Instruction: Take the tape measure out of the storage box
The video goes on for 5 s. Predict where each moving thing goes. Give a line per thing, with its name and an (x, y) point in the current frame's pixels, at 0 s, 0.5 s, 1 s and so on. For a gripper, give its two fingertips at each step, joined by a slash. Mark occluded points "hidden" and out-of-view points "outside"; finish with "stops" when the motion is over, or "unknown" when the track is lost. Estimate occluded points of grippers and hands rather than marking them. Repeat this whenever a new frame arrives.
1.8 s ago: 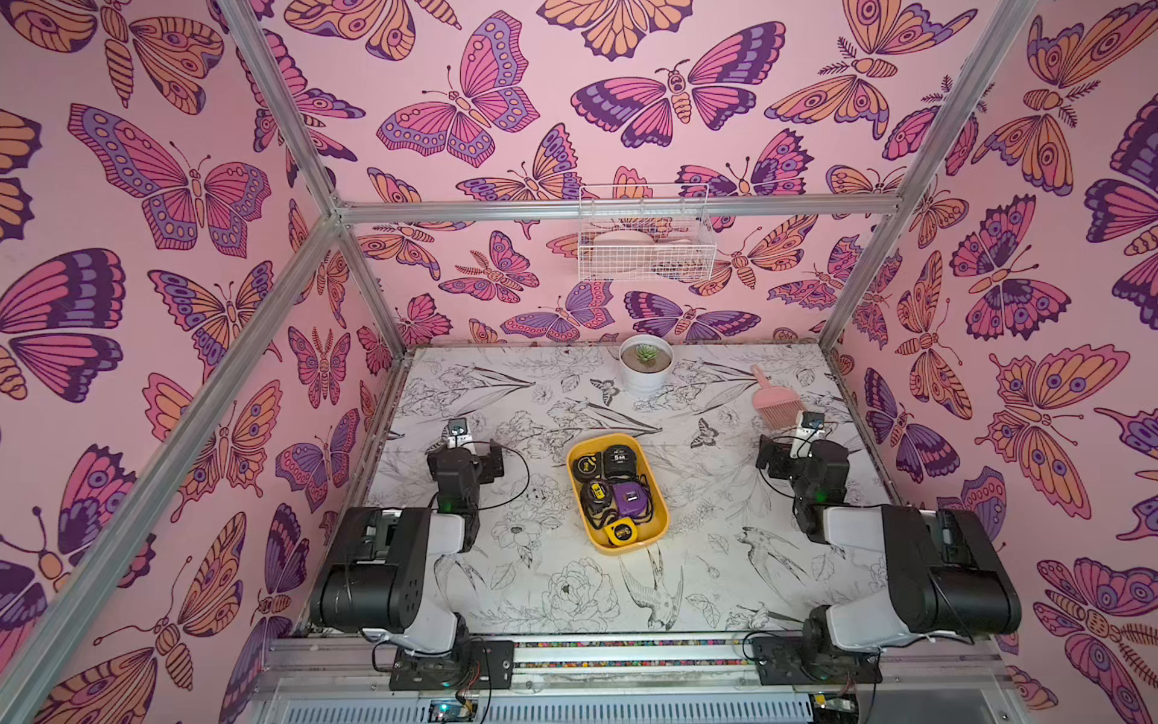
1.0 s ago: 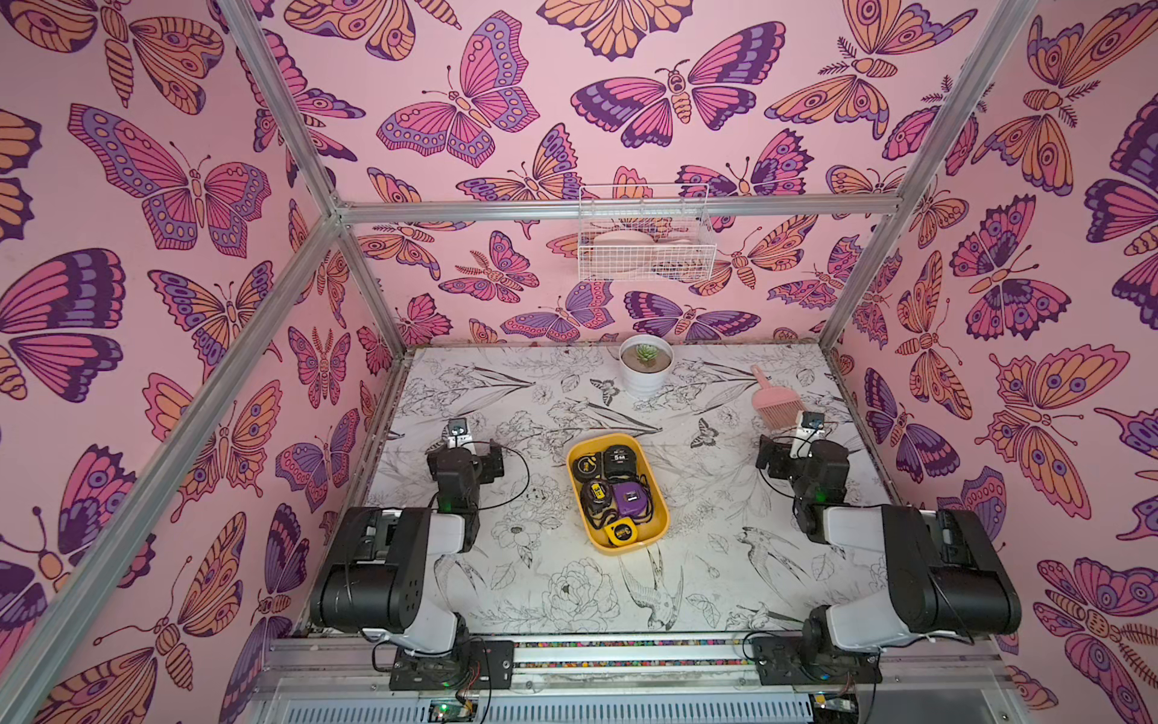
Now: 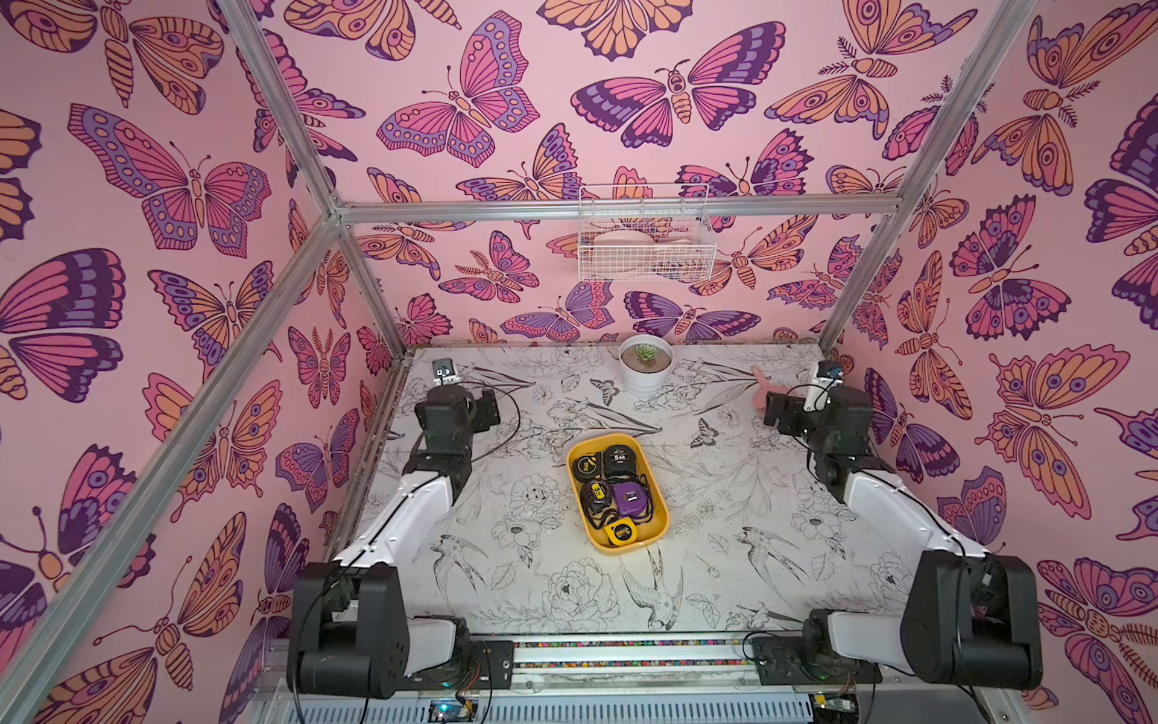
purple tape measure: (630, 500) (630, 500) (630, 500) (630, 500) (633, 502) (635, 505) (637, 508) (638, 509) (639, 510) (636, 490) (680, 450)
robot's left gripper: (437, 402)/(484, 392) (490, 435)/(531, 419) (505, 450)/(546, 436) (524, 443)/(568, 436) (505, 450)/(549, 440) (499, 457)/(543, 445) (499, 461)/(543, 448) (501, 461)/(544, 448) (505, 460)/(548, 448) (513, 465)/(556, 454) (523, 459)/(566, 450)
robot's right gripper: (768, 395)/(812, 402) (679, 418)/(714, 411) (614, 485)/(639, 465) (617, 489)/(640, 468) (616, 505)/(639, 484) (610, 505)/(637, 484) (612, 516)/(641, 493) (620, 515)/(645, 497) (622, 513)/(646, 493) (613, 492)/(638, 472) (647, 448)/(676, 433)

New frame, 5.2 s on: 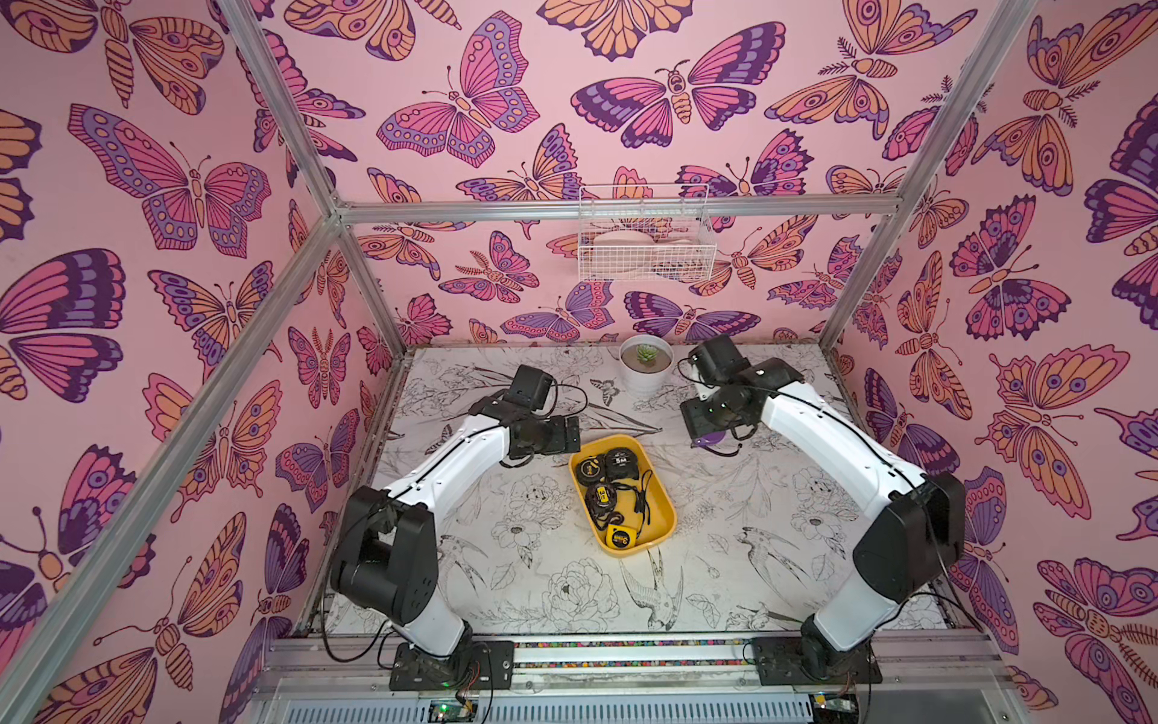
purple tape measure: (709, 431) (745, 469) stops
black tape measure with yellow label: (601, 500) (601, 500) (601, 500) (601, 500) (601, 500) (601, 500) (602, 498) (605, 496) (610, 494) (614, 491) (618, 464)
robot's left gripper: (535, 447)/(579, 442) (572, 429)/(616, 433) (587, 437)/(630, 445) (601, 456)/(643, 466) (603, 467)/(643, 477) (593, 482)/(635, 490) (583, 491)/(627, 491) (587, 496)/(625, 494) (591, 502)/(623, 504) (595, 497)/(625, 501) (613, 460)/(644, 459)
robot's right gripper: (686, 425)/(718, 416) (728, 463)/(759, 461) (724, 461)/(758, 460) (725, 430)/(770, 430) (718, 440)/(763, 439) (708, 442)/(753, 440) (708, 431)/(753, 428) (705, 436)/(749, 433) (704, 437)/(748, 434) (700, 446)/(743, 444) (668, 479)/(698, 476)

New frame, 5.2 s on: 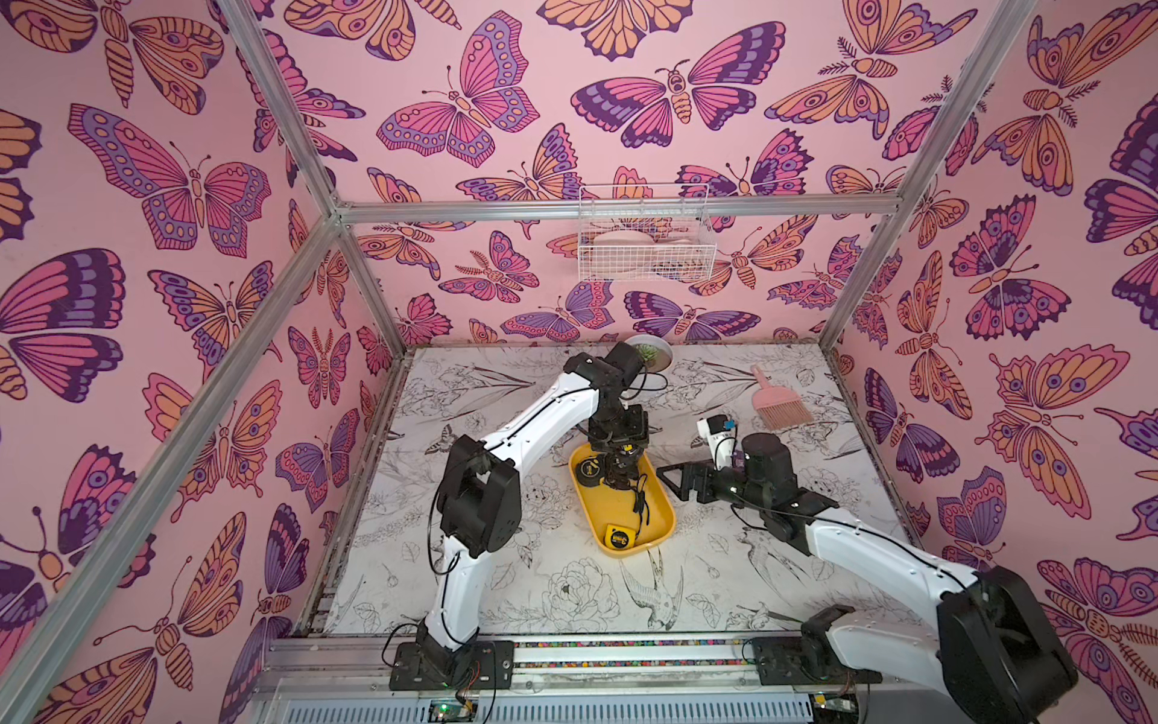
black tape measure with yellow label: (619, 451) (620, 444) (620, 437) (622, 434) (659, 431) (704, 433) (712, 443) stops
robot's left gripper: (616, 451)/(646, 447) (620, 446)/(650, 438) (619, 440)/(647, 428) (615, 441)/(649, 425) (611, 431)/(654, 417) (589, 415)/(635, 410) (584, 446)/(629, 456) (589, 453)/(632, 469) (602, 444)/(643, 462) (606, 454)/(645, 474) (608, 463)/(643, 485)
robot's right gripper: (658, 472)/(684, 468) (627, 451)/(648, 446) (630, 431)/(638, 431) (627, 430)/(635, 430) (648, 430)/(655, 430) (726, 428)/(735, 433) (713, 434)/(721, 441) (708, 441)/(716, 449) (704, 438)/(727, 452) (716, 410)/(750, 424) (717, 412)/(753, 424)

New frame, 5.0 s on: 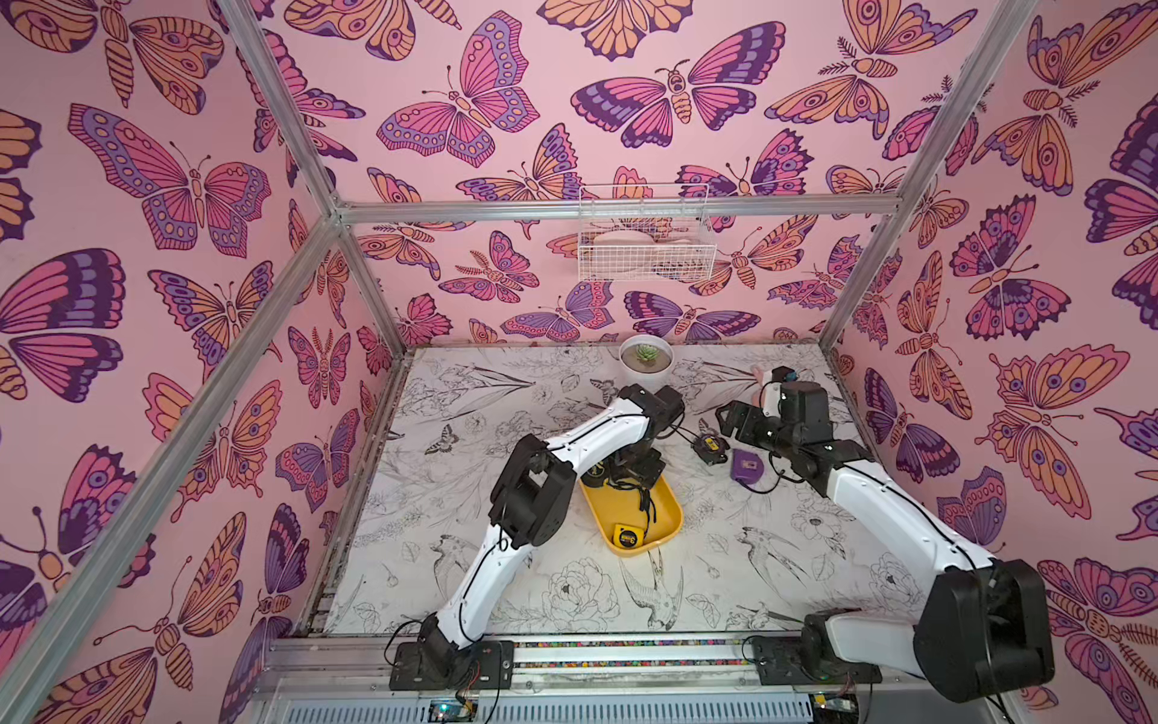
black tape measure with white label: (626, 469) (626, 469) (626, 469) (626, 469) (626, 470) (626, 469) (627, 470) (631, 471) (635, 471) (638, 465) (648, 453)
robot's left gripper: (608, 463)/(643, 485) (602, 469)/(639, 491) (615, 455)/(651, 481) (617, 452)/(650, 480) (617, 464)/(640, 484) (616, 459)/(643, 477) (608, 461)/(636, 479) (615, 464)/(641, 484) (621, 458)/(647, 480) (625, 446)/(651, 469) (624, 440)/(659, 471)
robot's right gripper: (717, 411)/(753, 423) (714, 411)/(750, 422) (715, 409)/(752, 419) (719, 412)/(758, 422) (720, 411)/(759, 422) (715, 415)/(753, 425) (685, 442)/(708, 452) (655, 447)/(666, 457) (647, 449)/(656, 460) stops

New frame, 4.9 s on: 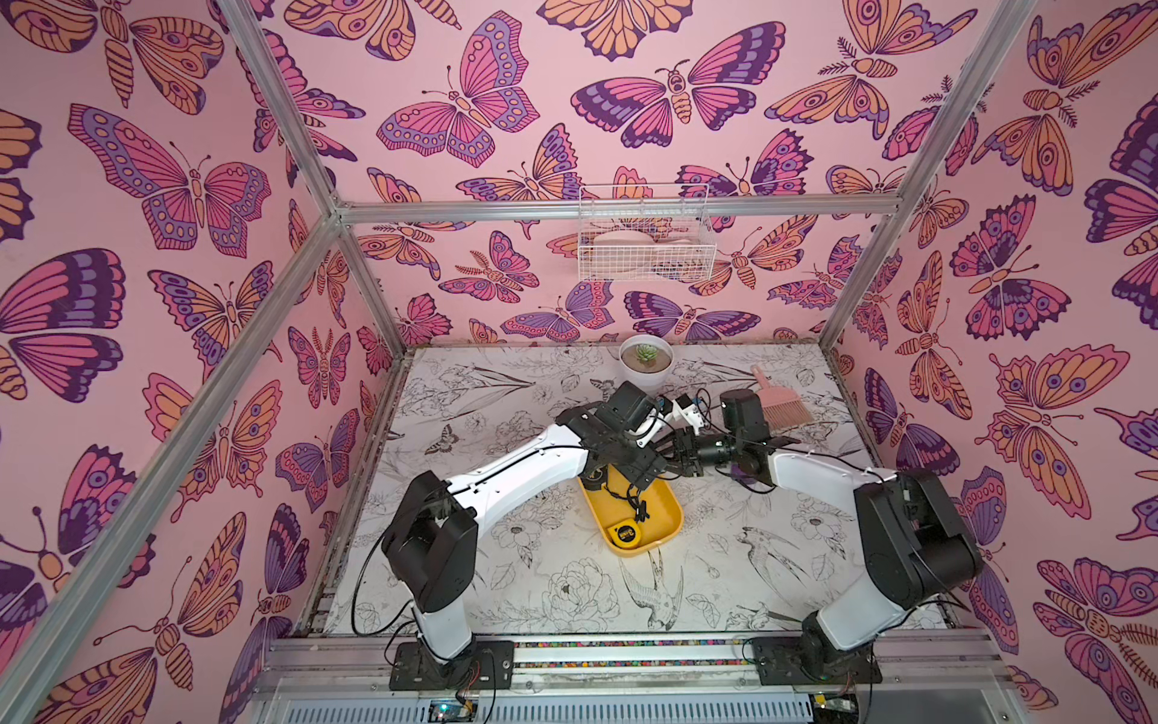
black tape measure with white label: (640, 463) (669, 424) (694, 401) (709, 411) (721, 414) stops
robot's left gripper: (625, 442)/(657, 471) (612, 415)/(652, 444) (591, 418)/(634, 444) (584, 438)/(625, 464) (585, 462)/(624, 489) (592, 461)/(633, 485) (580, 471)/(623, 484) (579, 469)/(622, 478) (597, 470)/(639, 482) (588, 474)/(629, 492) (590, 476)/(625, 490)
robot's right gripper: (642, 454)/(647, 461) (673, 423)/(677, 431) (700, 383)/(706, 392) (712, 416)/(721, 426) (721, 410)/(731, 419) (724, 405)/(751, 425) (712, 388)/(744, 401) stops

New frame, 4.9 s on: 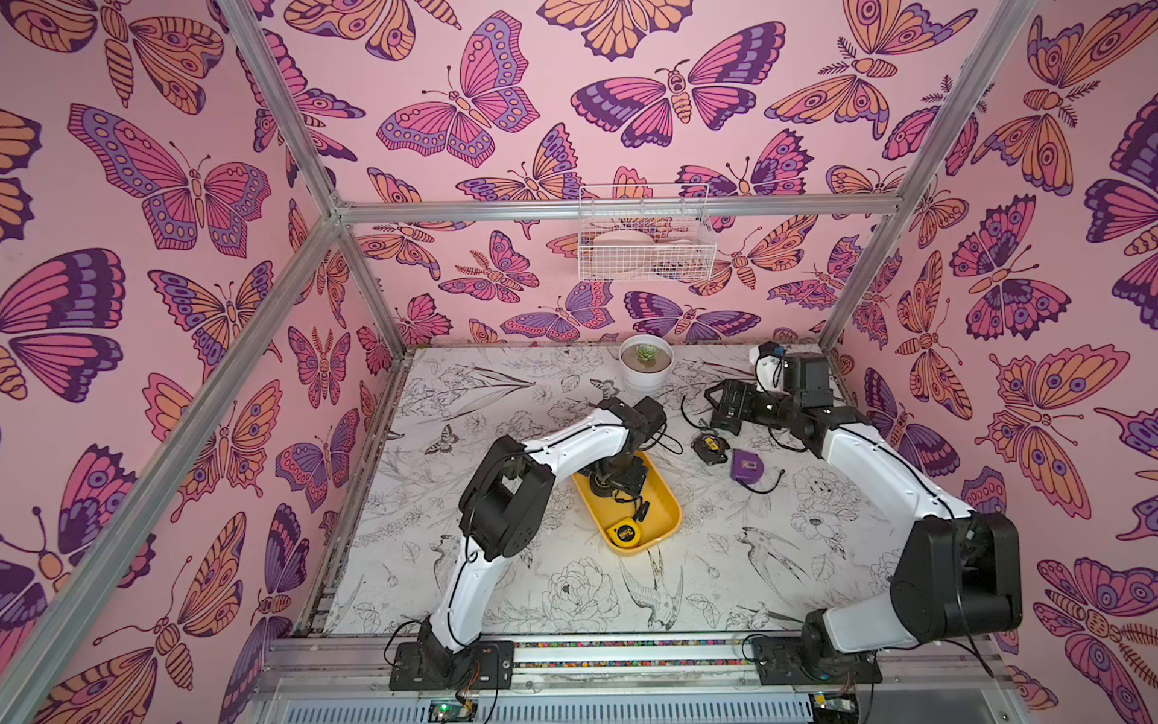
round black tape measure with gold ring: (604, 483) (605, 483) (608, 483) (608, 481) (617, 467) (626, 467) (630, 465) (633, 467) (637, 464) (663, 439) (695, 405)
robot's left gripper: (589, 475)/(627, 491) (594, 476)/(622, 486) (594, 477)/(624, 488) (598, 476)/(626, 485) (609, 461)/(637, 476) (620, 461)/(644, 481) (621, 456)/(644, 477) (628, 456)/(650, 479) (629, 451)/(655, 479) (613, 434)/(650, 465) (590, 433)/(631, 457)
robot's right gripper: (706, 393)/(739, 402) (707, 394)/(741, 402) (706, 408)/(739, 415) (702, 407)/(734, 414) (670, 434)/(685, 447) (646, 446)/(653, 456) (637, 454)/(642, 464) (634, 459)/(637, 469) (634, 462)/(637, 469) (666, 435)/(669, 442) (697, 400)/(702, 408)

